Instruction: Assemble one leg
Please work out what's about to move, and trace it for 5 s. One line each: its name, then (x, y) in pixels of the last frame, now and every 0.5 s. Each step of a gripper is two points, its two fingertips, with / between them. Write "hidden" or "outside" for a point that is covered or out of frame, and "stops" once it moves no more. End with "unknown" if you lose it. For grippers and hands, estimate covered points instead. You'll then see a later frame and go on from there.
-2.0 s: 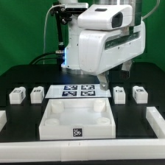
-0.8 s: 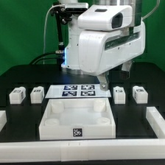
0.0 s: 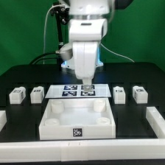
white square tabletop: (78, 118) (78, 118) (78, 118) (78, 119) (79, 120) (79, 120) (102, 124) (117, 127) (121, 127) stops
robot gripper: (88, 92)/(89, 80) (83, 95)/(85, 83) (79, 110)/(80, 97) (78, 112)/(79, 104) (77, 109)/(78, 106) (77, 109)/(78, 106) (98, 112)/(98, 109) (109, 115)/(109, 112) (112, 115)/(111, 112) (112, 118)/(111, 110) (113, 121)/(110, 107)

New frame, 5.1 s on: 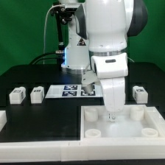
white table leg with tags: (140, 95) (140, 95) (140, 95) (140, 95) (140, 95) (140, 95) (140, 95) (140, 95) (142, 95) (144, 92) (145, 85)
robot gripper: (113, 121)/(110, 107) (113, 105)/(110, 93) (128, 90)/(142, 78) (125, 89)/(153, 81) (127, 87)/(159, 83) (127, 86)/(160, 83) (128, 87)/(160, 85) (129, 93)/(160, 92) (132, 96)/(156, 96) (137, 94)/(152, 94) (138, 88)/(154, 88)

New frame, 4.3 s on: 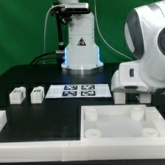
white table leg with tags: (144, 94) (145, 88) (146, 81) (147, 76) (147, 73) (148, 69) (149, 77) (151, 93) (152, 105) (151, 111) (151, 115)
robot gripper: (137, 97)/(151, 97) (138, 91)/(153, 90) (139, 85)/(155, 84) (139, 79)/(156, 77) (138, 73)/(157, 70) (138, 67)/(158, 64) (138, 74)/(160, 70) (140, 89)/(162, 84) (141, 101)/(163, 96) (140, 107)/(162, 102) (138, 111)/(163, 106)

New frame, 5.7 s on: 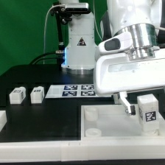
robot gripper: (133, 114)/(164, 107) (132, 114)/(164, 107) (128, 104)/(164, 97) (130, 105)/(164, 98) (136, 108)/(164, 102) (140, 108)/(161, 106) (139, 106)/(160, 110) (142, 103)/(159, 113) (142, 102)/(164, 117) (136, 105)/(164, 114) (134, 110)/(164, 105)

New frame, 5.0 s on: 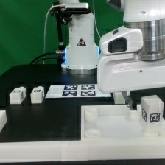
white table leg with tags: (152, 117) (152, 117) (149, 117) (149, 117) (148, 117) (148, 117) (148, 117) (150, 117) stops
robot gripper: (134, 110)/(164, 105) (139, 110)/(164, 107) (138, 108)/(159, 112) (144, 104)/(163, 118) (143, 104)/(164, 119) (137, 108)/(164, 115) (134, 112)/(164, 111) (139, 111)/(162, 113) (142, 110)/(161, 115) (145, 110)/(159, 118) (138, 112)/(163, 116)

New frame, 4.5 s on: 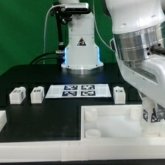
robot gripper: (145, 110)/(159, 118) (138, 112)/(163, 116) (135, 114)/(164, 114) (139, 114)/(163, 114) (140, 113)/(159, 119) (147, 112)/(157, 123) (140, 111)/(164, 123) (136, 114)/(164, 115) (138, 115)/(163, 114) (142, 114)/(160, 119) (144, 113)/(157, 124)

